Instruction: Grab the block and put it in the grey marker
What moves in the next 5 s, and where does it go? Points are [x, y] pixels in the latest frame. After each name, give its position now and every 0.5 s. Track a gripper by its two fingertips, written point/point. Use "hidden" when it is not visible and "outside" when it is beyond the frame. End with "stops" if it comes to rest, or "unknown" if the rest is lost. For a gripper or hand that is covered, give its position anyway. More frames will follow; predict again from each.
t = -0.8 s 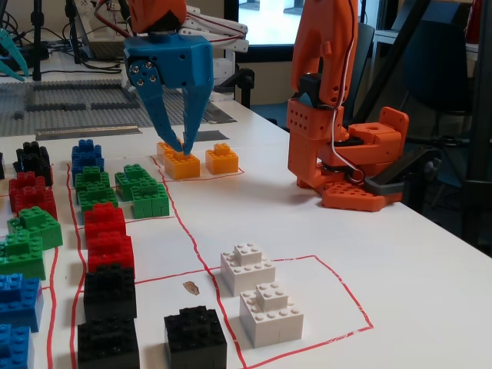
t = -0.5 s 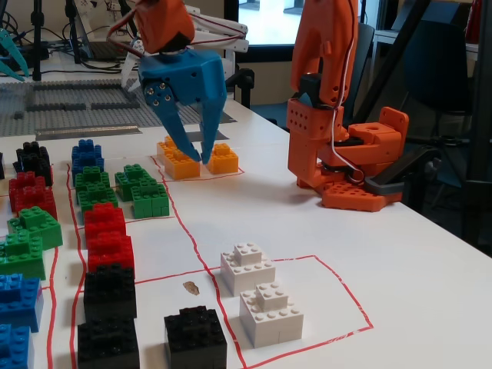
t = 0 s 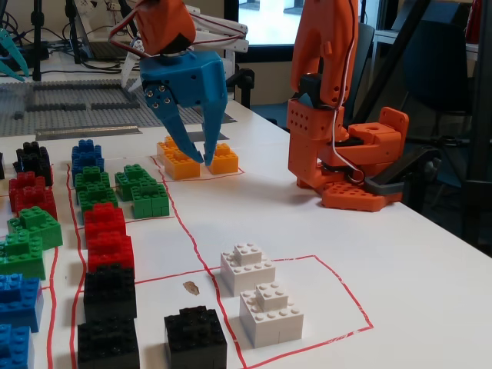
white lego block: [271, 315] [271, 315] [271, 315] [271, 315] [271, 315] [271, 315] [271, 315] [271, 315] [274, 313] [292, 231] [258, 146]
gripper: [204, 167]/[204, 167] [224, 165]/[224, 165] [286, 168]/[286, 168] [293, 239]/[293, 239] [312, 291]/[312, 291] [316, 299]/[260, 300] [305, 300]/[253, 303] [299, 318]/[244, 325] [295, 318]/[263, 323] [292, 266]/[266, 277] [265, 140]/[247, 145]

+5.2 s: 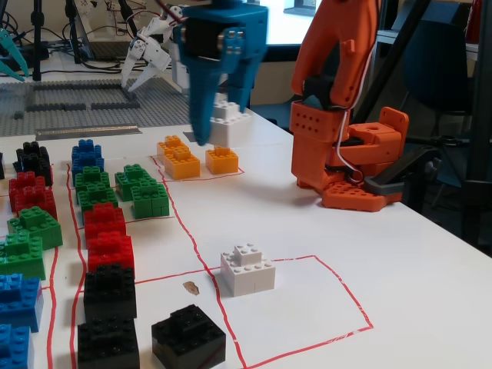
white lego block: [228, 125] [204, 118] [180, 110] [193, 115] [203, 121] [204, 127] stops
gripper: [233, 137]/[215, 143] [200, 123]/[181, 127] [190, 117]/[173, 118] [203, 115]/[188, 115] [212, 124]/[197, 124] [216, 132]/[201, 133] [214, 124]/[186, 126] [230, 111]/[214, 112] [186, 123]/[185, 123] [175, 143]/[175, 143] [174, 151]/[174, 151]

